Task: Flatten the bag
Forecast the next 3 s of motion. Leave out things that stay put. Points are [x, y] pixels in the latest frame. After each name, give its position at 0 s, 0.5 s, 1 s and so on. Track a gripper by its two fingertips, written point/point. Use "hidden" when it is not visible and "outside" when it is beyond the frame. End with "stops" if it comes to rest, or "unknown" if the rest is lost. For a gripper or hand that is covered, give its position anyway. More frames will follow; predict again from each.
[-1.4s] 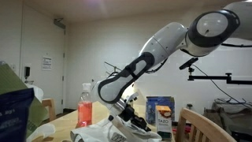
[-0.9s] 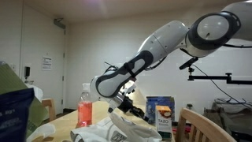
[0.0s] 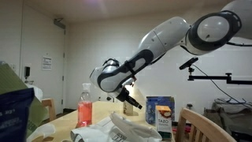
gripper: [141, 108]/[141, 108] [129, 101]/[132, 104] [107, 89]/[111, 95] [102, 96]/[106, 104] [110, 101]/[116, 108] [120, 91]/[127, 98] [132, 89]/[142, 96]

